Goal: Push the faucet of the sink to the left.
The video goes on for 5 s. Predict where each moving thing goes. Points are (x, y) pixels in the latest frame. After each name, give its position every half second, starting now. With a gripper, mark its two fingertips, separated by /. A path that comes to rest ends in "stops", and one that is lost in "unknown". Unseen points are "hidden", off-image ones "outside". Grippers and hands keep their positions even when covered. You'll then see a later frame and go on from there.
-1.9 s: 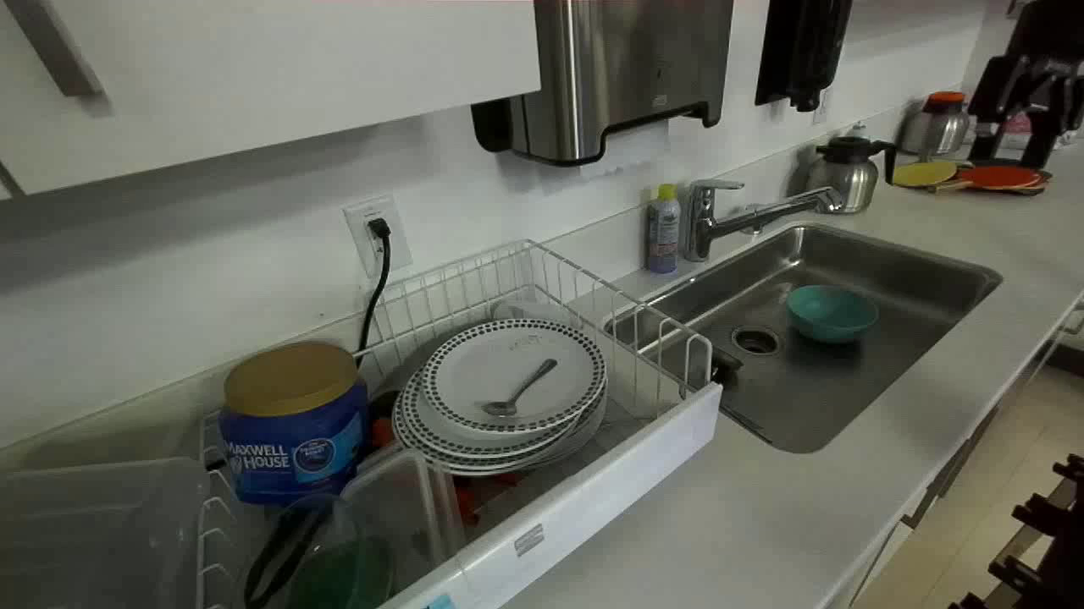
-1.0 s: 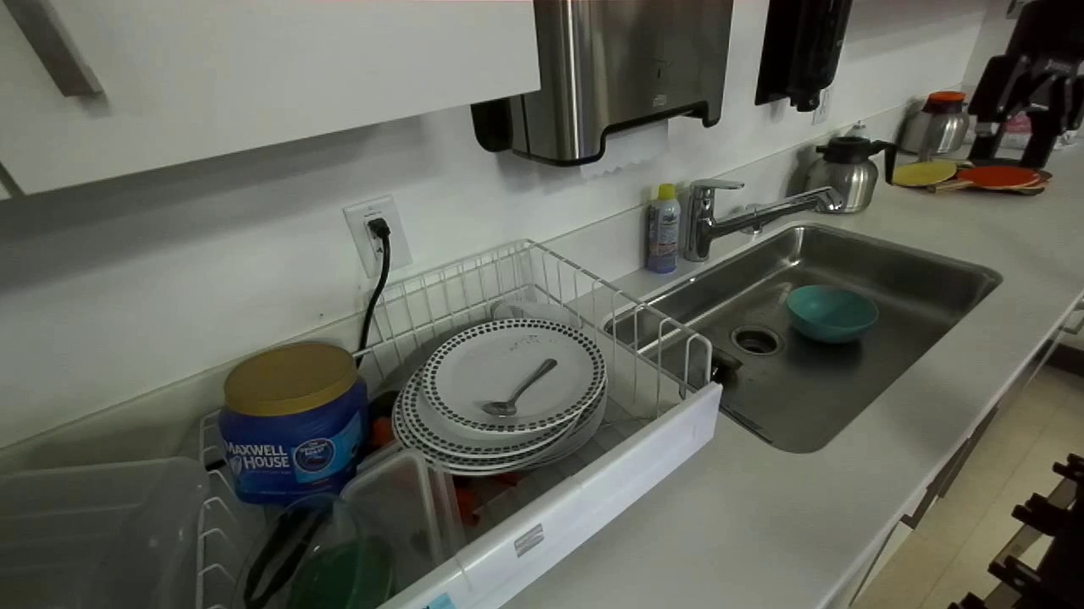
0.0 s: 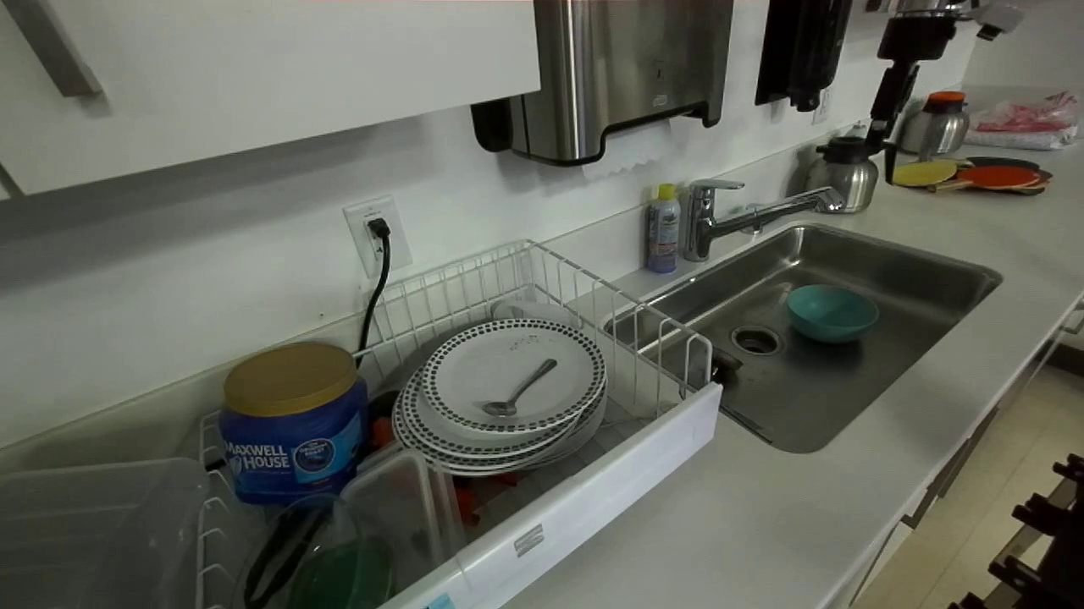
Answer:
gripper: (878, 137)/(871, 146) (867, 136)/(864, 146) (844, 148)/(836, 164) (818, 167)/(815, 185) (802, 180)/(803, 198) (803, 185)/(804, 203) (803, 198)/(804, 213) (801, 204)/(801, 213) (799, 207)/(799, 216) (796, 212)/(793, 221) (793, 216)/(788, 225)

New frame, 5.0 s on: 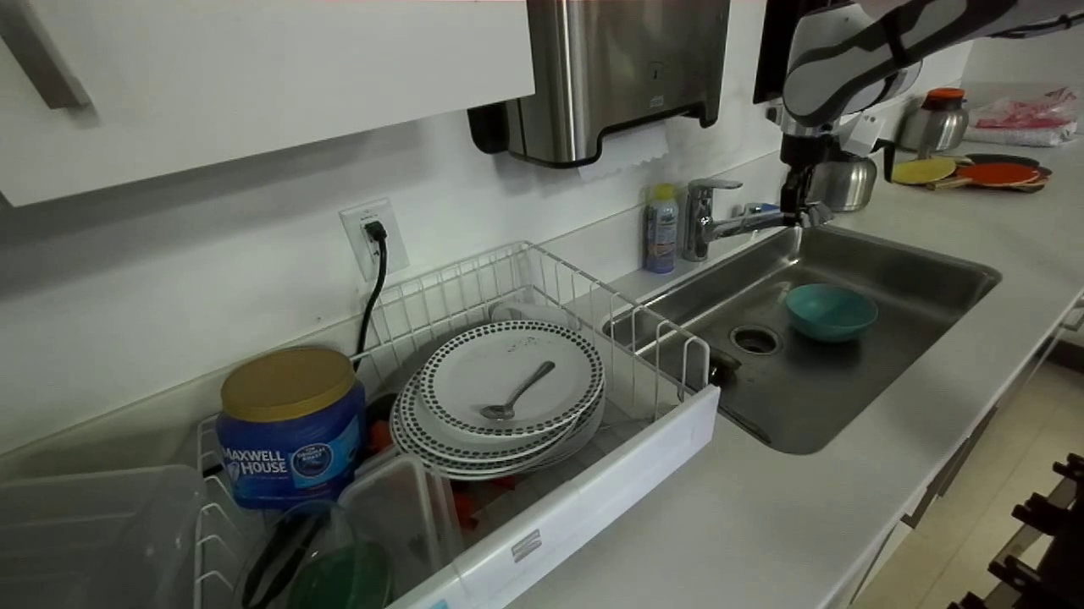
chrome faucet: (755, 220) (755, 220) (750, 222) (741, 224) (737, 225) (736, 225) (733, 225) stops
gripper: (793, 216)/(788, 225) (794, 216)/(788, 225) (786, 222)/(776, 230) (776, 227)/(764, 234) (770, 230)/(755, 237) (770, 230)/(755, 237) (765, 231)/(749, 237) (759, 234)/(743, 240) (751, 235)/(733, 242) stops

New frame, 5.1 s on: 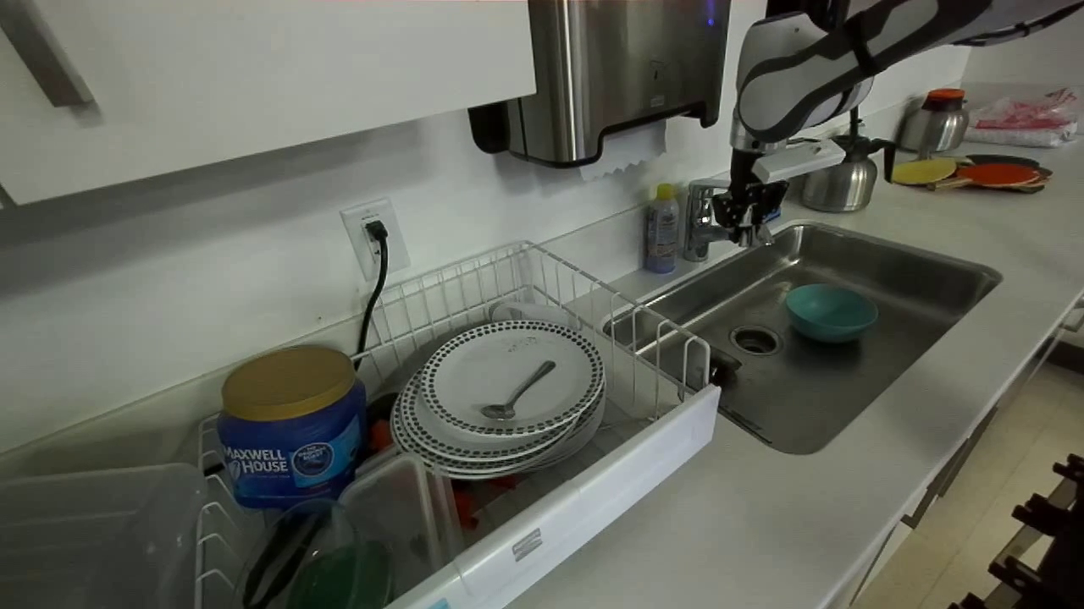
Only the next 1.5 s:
gripper: (751, 235)/(733, 241) (732, 242)/(704, 254) (731, 243)/(702, 254) (751, 230)/(727, 237)

